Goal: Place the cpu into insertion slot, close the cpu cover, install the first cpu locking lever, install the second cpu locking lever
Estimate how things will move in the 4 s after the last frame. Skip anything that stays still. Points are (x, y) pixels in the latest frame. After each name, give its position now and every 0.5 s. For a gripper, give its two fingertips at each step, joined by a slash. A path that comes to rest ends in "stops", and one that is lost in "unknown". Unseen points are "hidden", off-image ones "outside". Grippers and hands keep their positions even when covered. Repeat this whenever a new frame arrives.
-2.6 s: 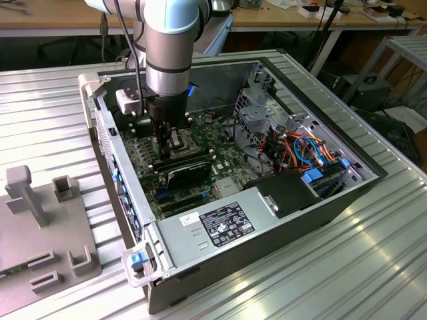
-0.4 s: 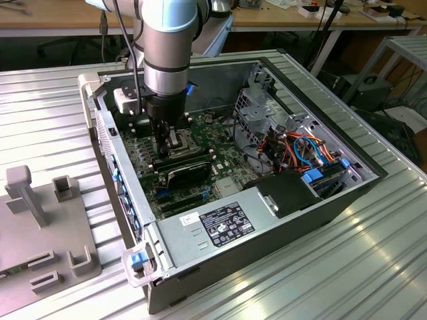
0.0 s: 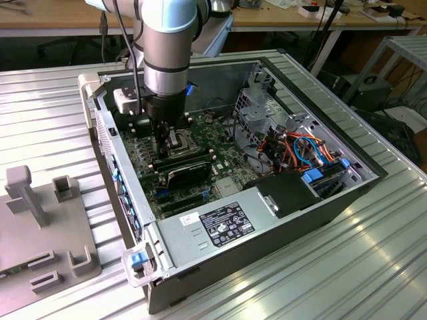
gripper: (163, 156)/(163, 156) (162, 155)/(162, 155) (162, 155)/(162, 155) (162, 155)/(162, 156) (163, 158)/(163, 158) (163, 157)/(163, 158) (163, 154)/(163, 154) (164, 148)/(164, 148) (164, 145)/(164, 146)

